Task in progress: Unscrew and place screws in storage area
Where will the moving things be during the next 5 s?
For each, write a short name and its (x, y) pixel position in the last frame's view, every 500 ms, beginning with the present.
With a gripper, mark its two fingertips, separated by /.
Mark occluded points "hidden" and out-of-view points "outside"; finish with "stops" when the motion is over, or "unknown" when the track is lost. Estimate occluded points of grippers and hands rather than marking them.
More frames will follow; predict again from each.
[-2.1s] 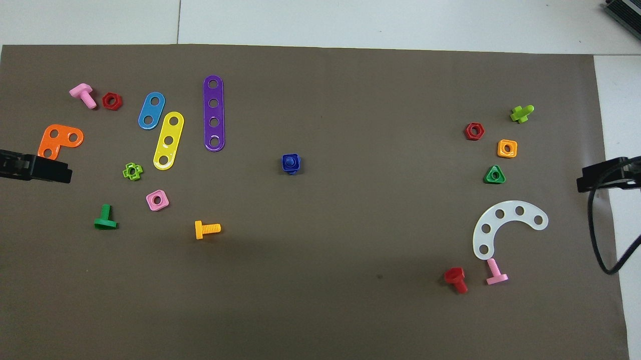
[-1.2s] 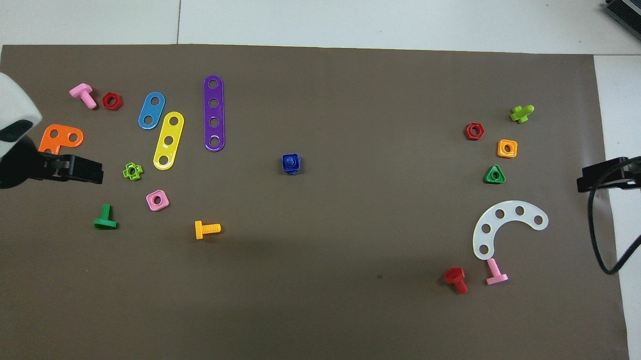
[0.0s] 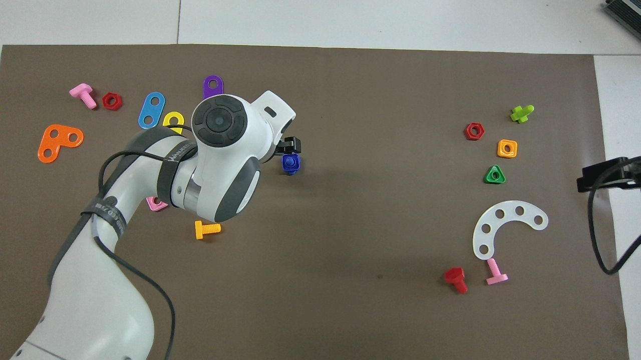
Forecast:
blue square nut: (290, 162) hidden hidden hidden hidden hidden (248, 151) (191, 163) (199, 177) (201, 182) (201, 182)
robot's left gripper: (287, 148)/(249, 151) (304, 158)/(272, 159) (309, 168)/(282, 167) (302, 166)/(280, 165) (298, 164)/(281, 163) (298, 159)/(280, 159) (255, 143)/(236, 145) (203, 167)/(184, 166) (210, 180)/(187, 179) (202, 166)/(165, 164) (118, 174)/(70, 173)
robot's right gripper: outside/(584, 185) outside/(584, 185) outside/(584, 185) outside/(584, 185) outside/(584, 185) outside/(584, 185) outside/(584, 185) outside/(584, 185) outside/(586, 182) (593, 148)/(536, 150) (389, 133)/(347, 129)

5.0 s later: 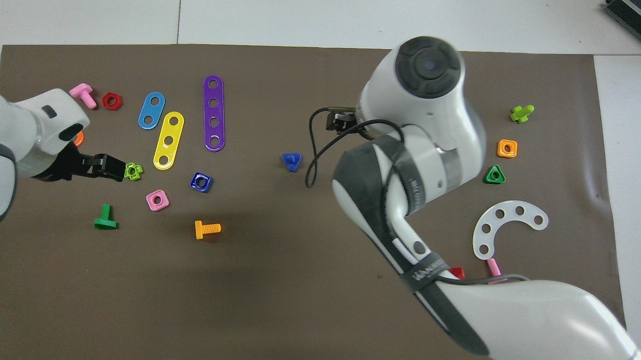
blue triangular-head screw: (291, 162) (291, 162) hidden hidden hidden (416, 127) (462, 159) (463, 176) stops
robot's left gripper: (117, 174)/(69, 174) (83, 191)/(28, 191) stops
robot's right gripper: (387, 134)/(345, 129) (320, 151)/(285, 150) (304, 156)/(281, 157) (299, 160)/(284, 162) (297, 158)/(290, 159) (395, 117)/(387, 117) (472, 159)/(464, 160) (472, 175)/(465, 176) (505, 152)/(470, 154) (605, 157)/(554, 154) outside/(614, 180)

